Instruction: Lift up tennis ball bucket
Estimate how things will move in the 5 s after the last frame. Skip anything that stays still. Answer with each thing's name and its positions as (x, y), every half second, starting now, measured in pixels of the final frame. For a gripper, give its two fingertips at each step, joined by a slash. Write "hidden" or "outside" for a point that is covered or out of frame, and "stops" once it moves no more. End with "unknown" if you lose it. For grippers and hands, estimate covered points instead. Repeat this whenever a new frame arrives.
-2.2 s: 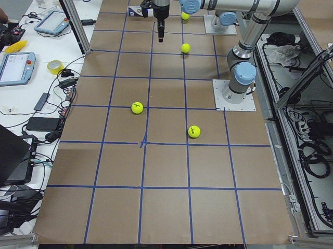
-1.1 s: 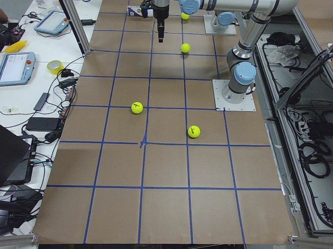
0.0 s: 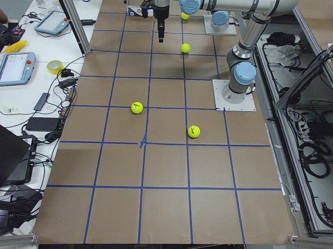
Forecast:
clear tennis ball can: (140, 11) (140, 11) (140, 11) (140, 10) (141, 10) (141, 25) (141, 40) (144, 49) (147, 54) stops
robot's right gripper: (126, 4)/outside (128, 13)/(129, 8) (129, 16)/(131, 10) (129, 13)/(130, 9) (133, 16)/(130, 11) (140, 38)/(133, 33) (143, 51)/(133, 48) (151, 60)/(140, 58) (153, 62)/(142, 60) (153, 61)/(141, 59) (151, 52)/(139, 48)

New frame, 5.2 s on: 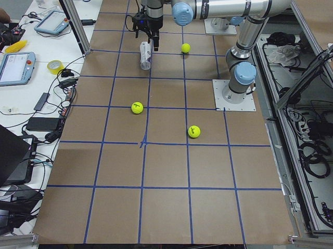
clear tennis ball can: (146, 56) (146, 56) (146, 56) (146, 56) (146, 56) (146, 56) (146, 56) (137, 52) (132, 52) (127, 53) (125, 54)
robot's left gripper: (157, 51)/(156, 40) (145, 56)/(145, 44) (139, 62)/(138, 49) (140, 66)/(139, 54) (144, 65)/(142, 53) (147, 66)/(145, 54) (147, 61)/(145, 55) (136, 52)/(136, 50) (126, 46)/(126, 46) (122, 45)/(122, 45) (126, 46)/(126, 46)
robot's right gripper: (149, 45)/(138, 40) (146, 22)/(139, 15) (146, 12)/(142, 4) (147, 10)/(144, 3) (147, 10)/(145, 2) (147, 9)/(145, 1) (147, 10)/(145, 2) (146, 5)/outside (145, 1)/outside stops

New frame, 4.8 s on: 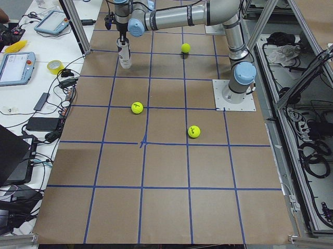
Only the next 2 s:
robot's left gripper: (124, 45)/(124, 45) (128, 47)/(128, 47) (130, 49)/(131, 45) (131, 41)/(133, 31) (134, 35)/(136, 25)

